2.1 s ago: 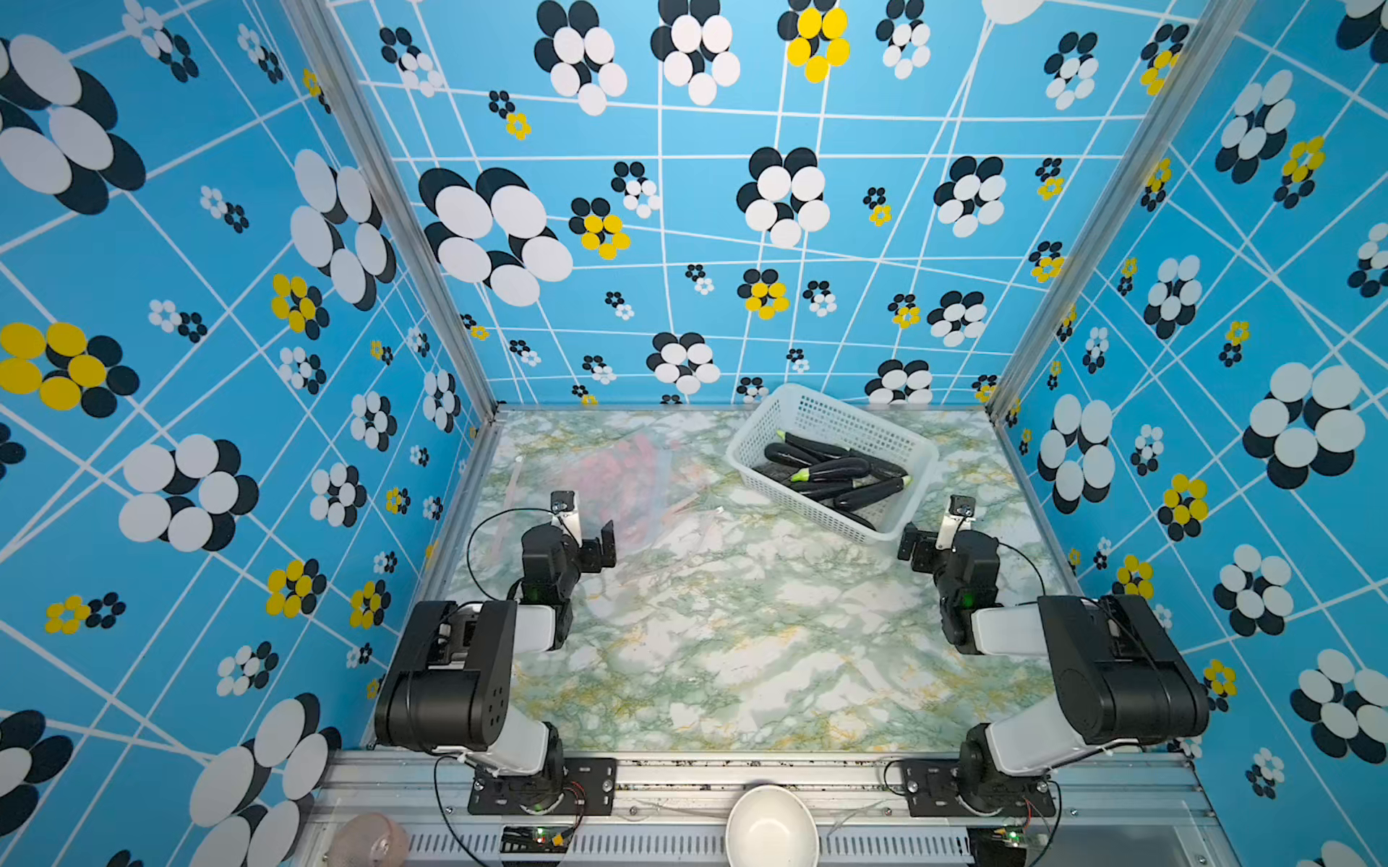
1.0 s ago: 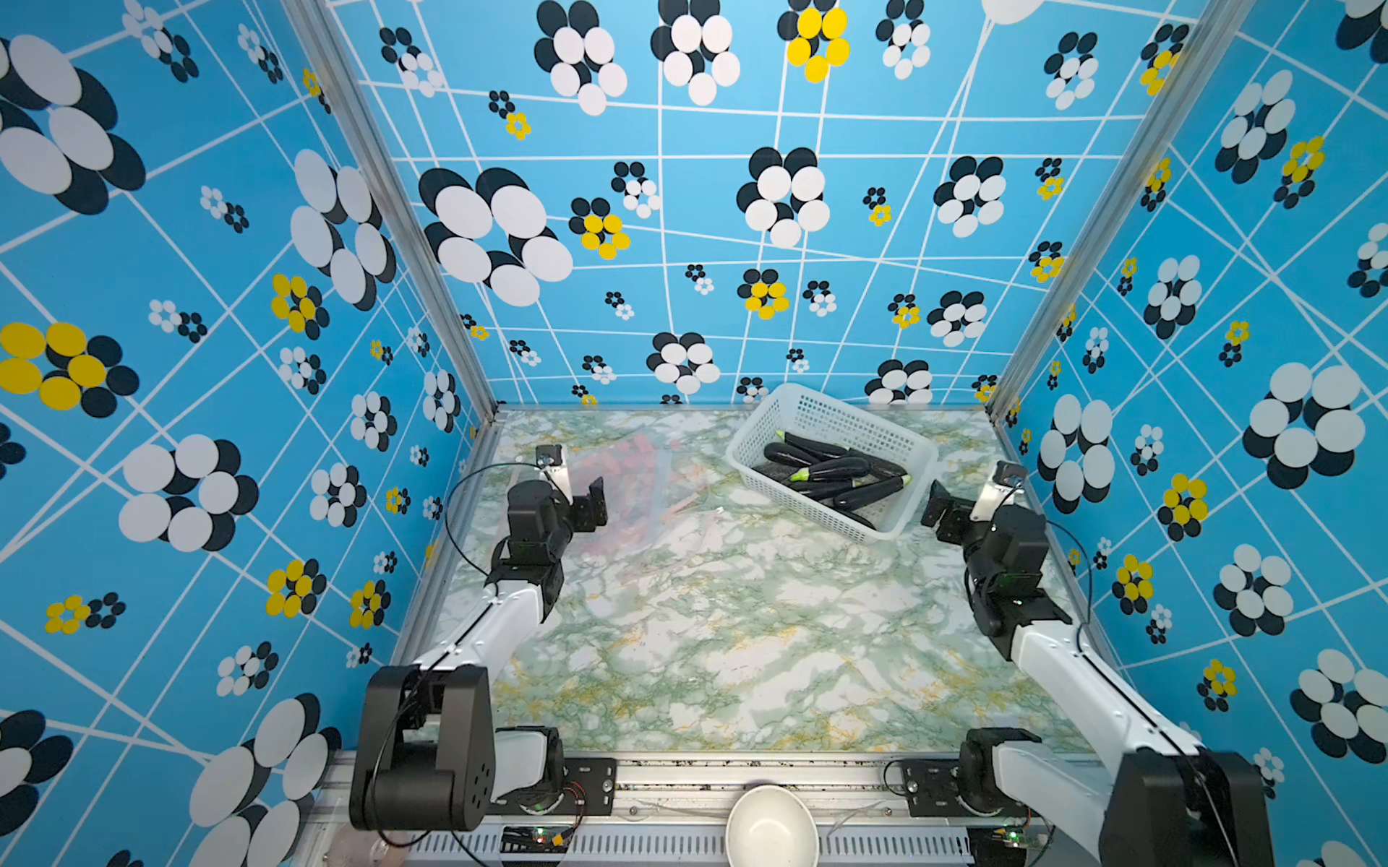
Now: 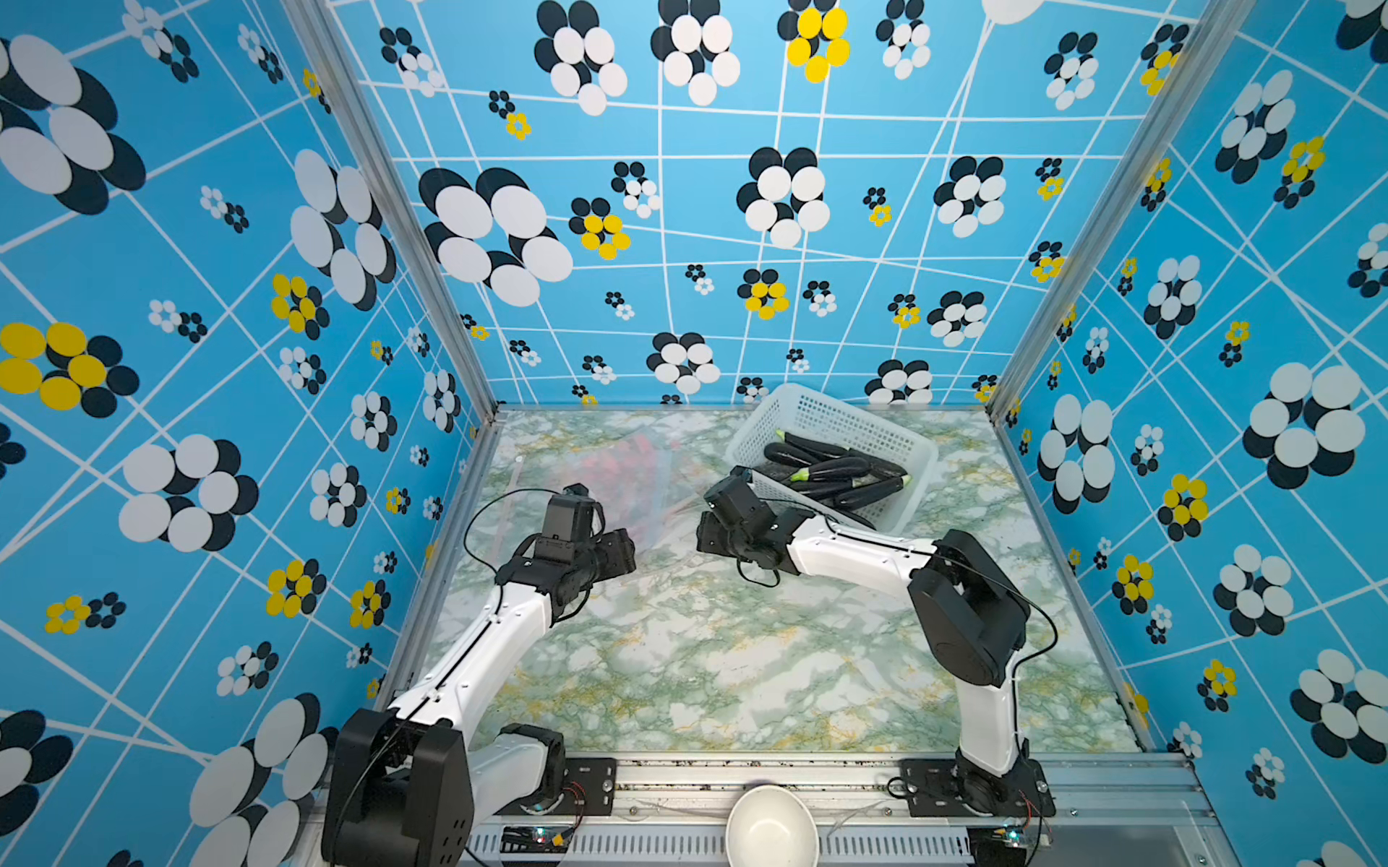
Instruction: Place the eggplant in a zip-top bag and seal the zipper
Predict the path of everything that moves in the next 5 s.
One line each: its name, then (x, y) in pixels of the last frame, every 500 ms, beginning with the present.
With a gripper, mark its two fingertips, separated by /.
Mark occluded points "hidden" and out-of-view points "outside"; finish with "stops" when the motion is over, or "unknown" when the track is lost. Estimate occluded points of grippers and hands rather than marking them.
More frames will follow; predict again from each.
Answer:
clear zip-top bag: (622, 494) (622, 497) (620, 505) (623, 517) (626, 526) (628, 532) (631, 536) (637, 537) (639, 539) (654, 542) (670, 518)
robot's left gripper: (598, 555)/(632, 545) (599, 552)/(632, 542) (628, 558)/(660, 553) (652, 582)/(682, 590) (675, 578)/(680, 579) (687, 584)/(688, 584) (697, 577)/(698, 578) (689, 555)/(713, 570) (708, 565)/(709, 565) (719, 571)/(719, 571) (694, 480)/(695, 481)
robot's right gripper: (699, 531)/(727, 536) (689, 534)/(702, 537) (720, 546)/(721, 546) (726, 535)/(726, 535) (726, 537)/(727, 537) (743, 523)/(754, 527) (771, 510)/(772, 511) (756, 521)/(756, 521) (747, 531)/(759, 535) (739, 557)/(754, 560) (728, 471)/(733, 471)

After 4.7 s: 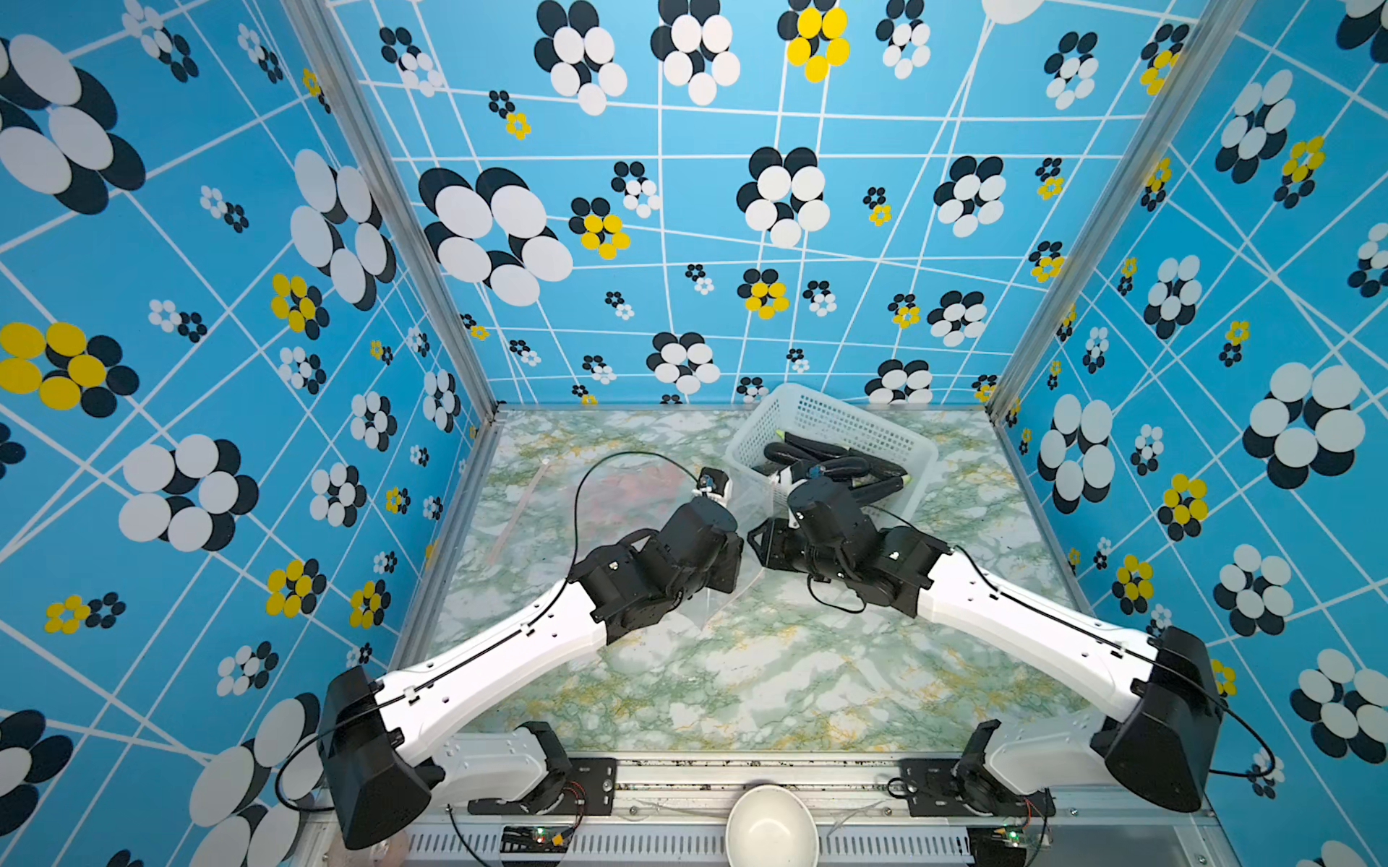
clear zip-top bag: (664, 544) (674, 501) (652, 541) (643, 558) (640, 556) (638, 549) stops
robot's left gripper: (727, 537)/(727, 537) (651, 472)/(651, 472) (641, 543)/(641, 543) (664, 572)/(664, 572) (673, 568)/(673, 568) (660, 591)/(665, 591) (632, 561)/(632, 561) (634, 581)/(634, 581) (645, 582)/(645, 582) stops
robot's right gripper: (749, 537)/(762, 539) (688, 465)/(691, 465) (671, 524)/(677, 525) (690, 560)/(705, 566) (695, 563)/(701, 566) (698, 559)/(699, 559) (693, 565)/(693, 565) (689, 554)/(710, 559) (815, 460)/(842, 470) (827, 457)/(855, 469) (819, 445)/(842, 466)

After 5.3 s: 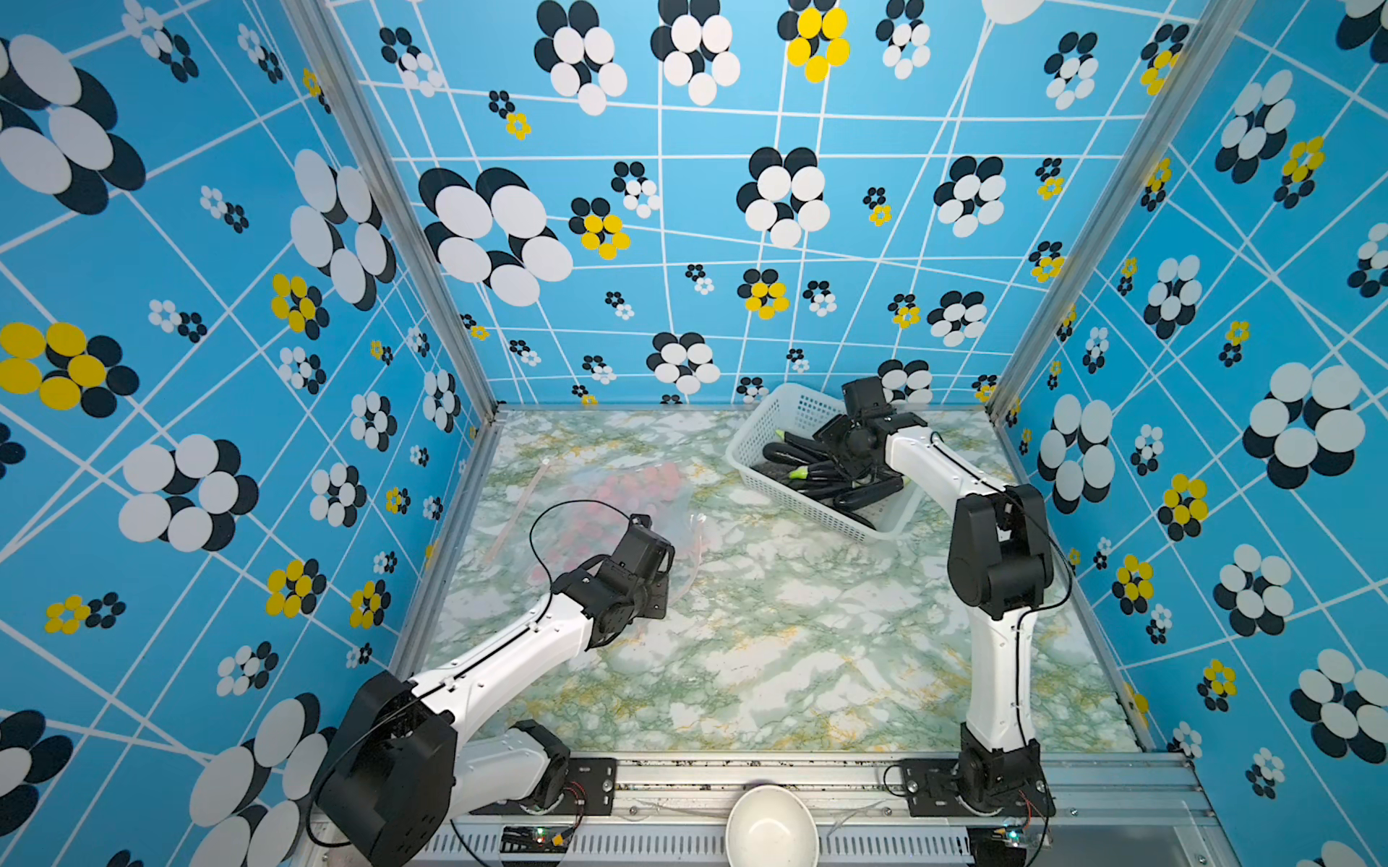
dark eggplant with green stem: (831, 468) (828, 462) (833, 464) (841, 459) (845, 444) (839, 432) (805, 443) (742, 488) (717, 495) (707, 496) (707, 509)
dark eggplant with green stem: (815, 444) (813, 431) (815, 427) (827, 443) (856, 462) (861, 464) (861, 464) hidden (861, 464) stops
robot's left gripper: (649, 585)/(649, 585) (651, 585)/(651, 585) (655, 586)/(655, 586) (657, 580)/(657, 580) (664, 575)/(664, 575) (672, 570)/(672, 570) (676, 563)/(676, 563) (678, 563)/(678, 563) (677, 558)/(677, 558) (684, 549)/(684, 549) (683, 544)/(683, 544)
robot's right gripper: (819, 439)/(838, 464) (822, 447)/(839, 474) (824, 456)/(834, 473) (835, 468)/(846, 480) (844, 438)/(855, 449) (836, 430)/(847, 437) (798, 444)/(810, 447) (733, 488)/(745, 489) (709, 500)/(723, 500) (699, 501)/(713, 501) (697, 517)/(716, 515)

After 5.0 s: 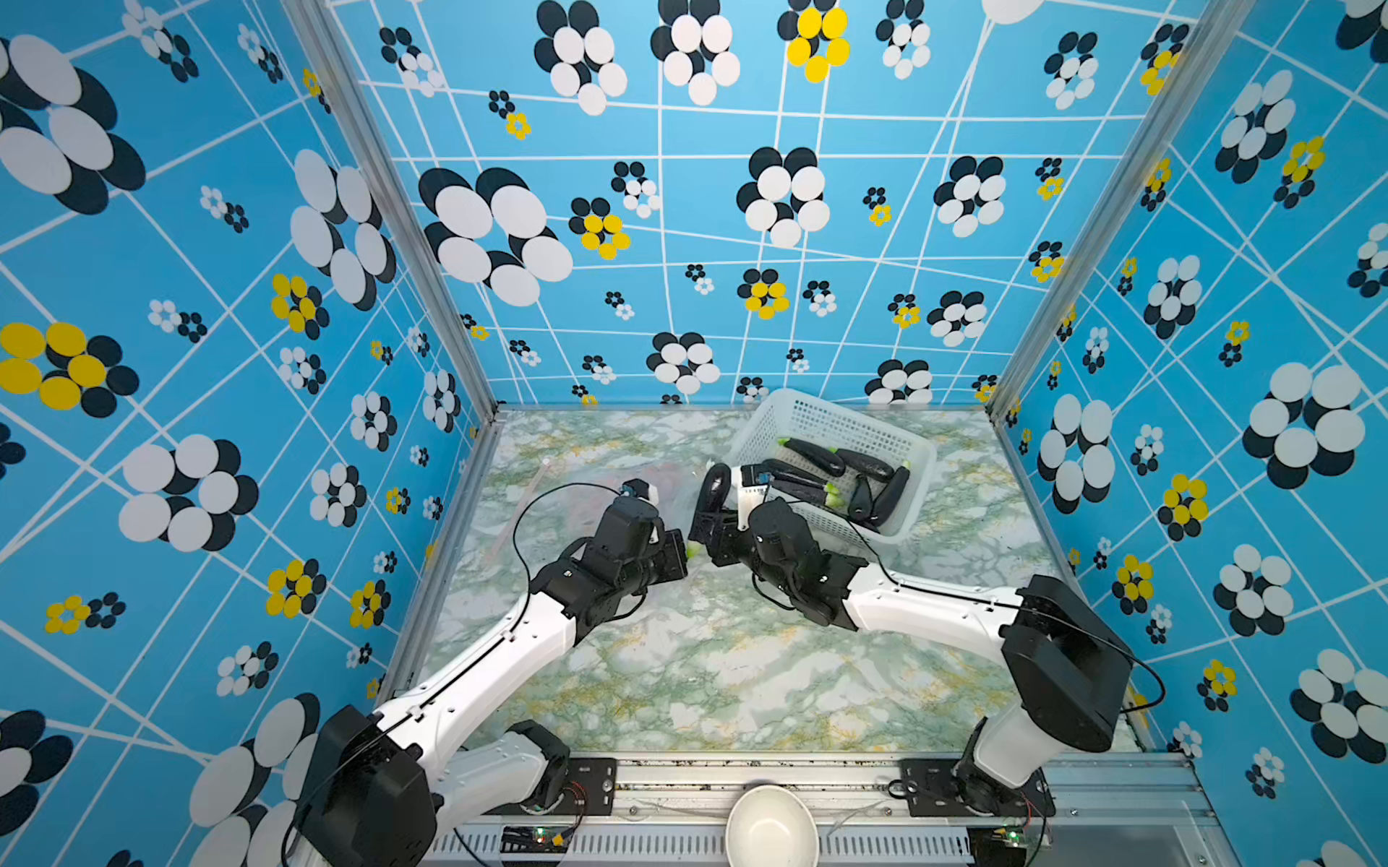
dark eggplant with green stem: (707, 509) (707, 508) (707, 508) (708, 509) (715, 516) (715, 536) (701, 542) (675, 544) (662, 546) stops
robot's right gripper: (697, 516)/(715, 514) (694, 521)/(723, 515) (695, 516)/(724, 509) (690, 520)/(719, 515) (704, 516)/(736, 520) (716, 543)/(747, 548) (698, 535)/(726, 543) (705, 513)/(732, 523) (793, 460)/(825, 484) (839, 450)/(873, 474) (836, 455)/(868, 476)

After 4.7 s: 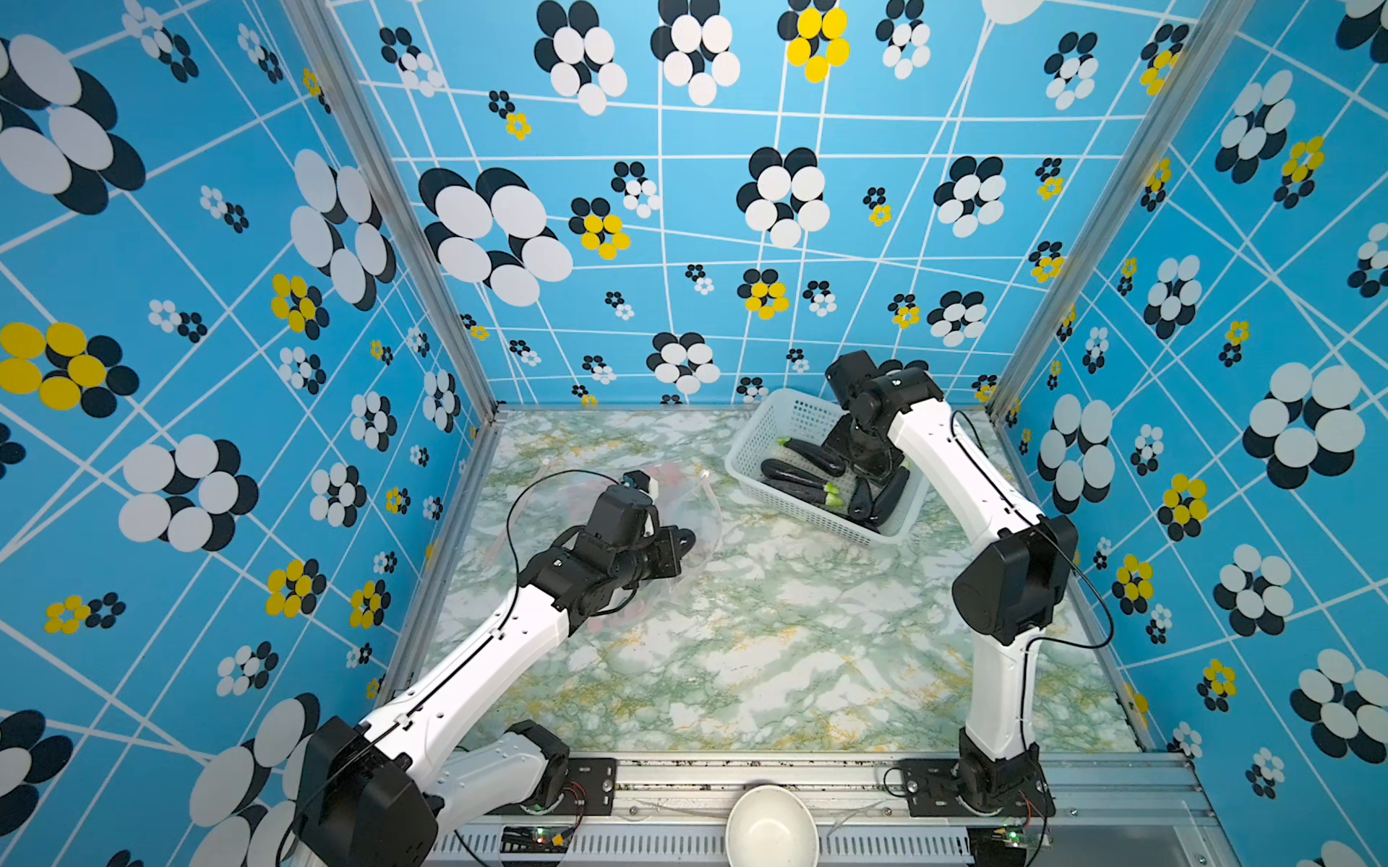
dark eggplant with green stem: (861, 464) (861, 464) (860, 466) (855, 469) (850, 470) (845, 460) (841, 443) (779, 455) (724, 479) (707, 527) (677, 563)
robot's right gripper: (839, 455)/(873, 477) (836, 459)/(867, 480) (840, 470)/(869, 489) (835, 479)/(865, 499) (826, 491)/(855, 511) (830, 490)/(846, 501) (836, 431)/(852, 446) (766, 465)/(782, 470) (710, 493)/(728, 493) (693, 507)/(721, 506) (708, 489)/(738, 487)

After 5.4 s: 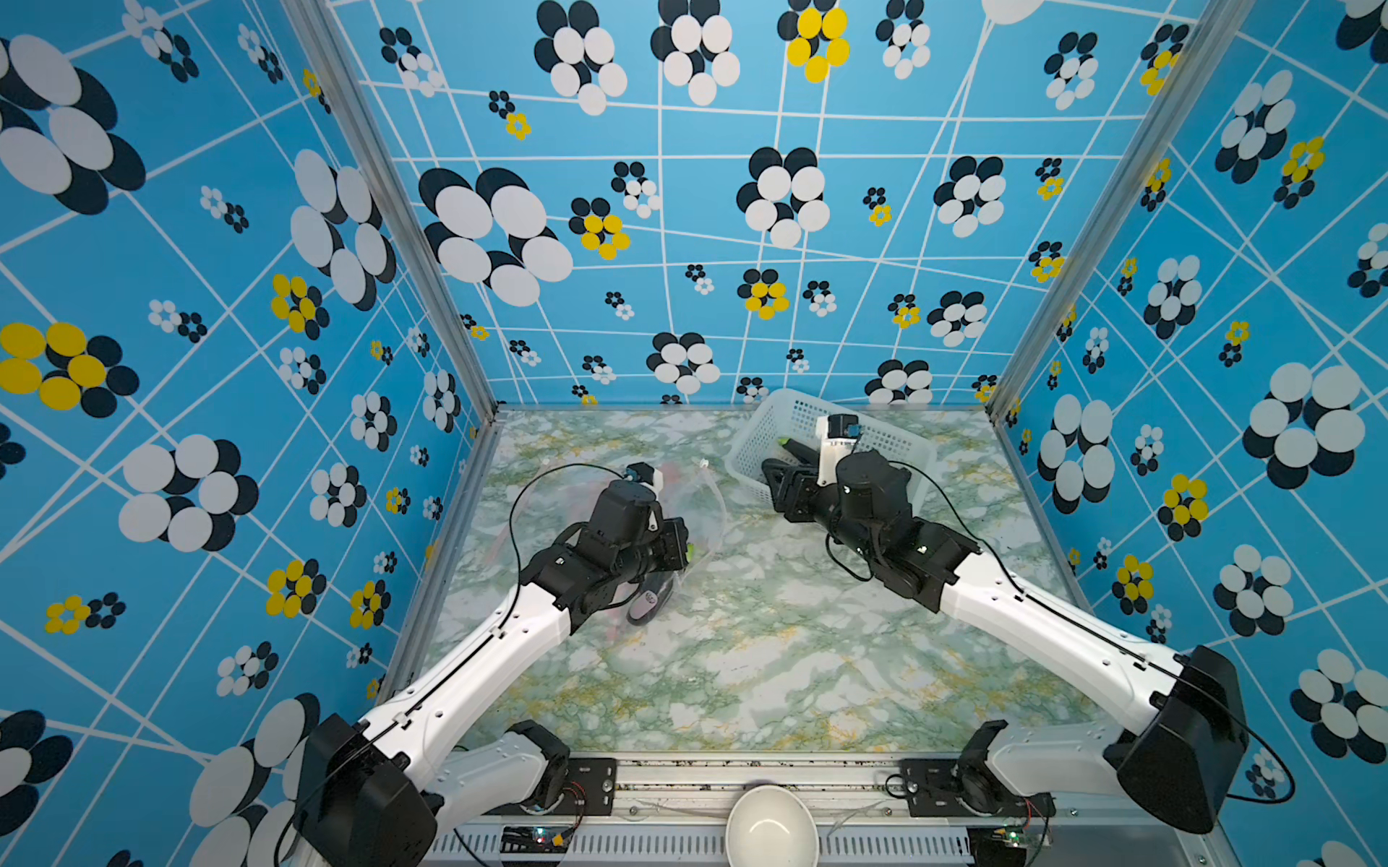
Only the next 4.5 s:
robot's right gripper: (766, 469)/(796, 470) (829, 441)/(857, 451) (819, 467)/(847, 474) (841, 459)/(869, 458) (845, 477)/(874, 472) (847, 484)/(869, 479) (859, 450)/(881, 446) (859, 439)/(886, 436) (846, 469)/(875, 465) (842, 483)/(865, 479)

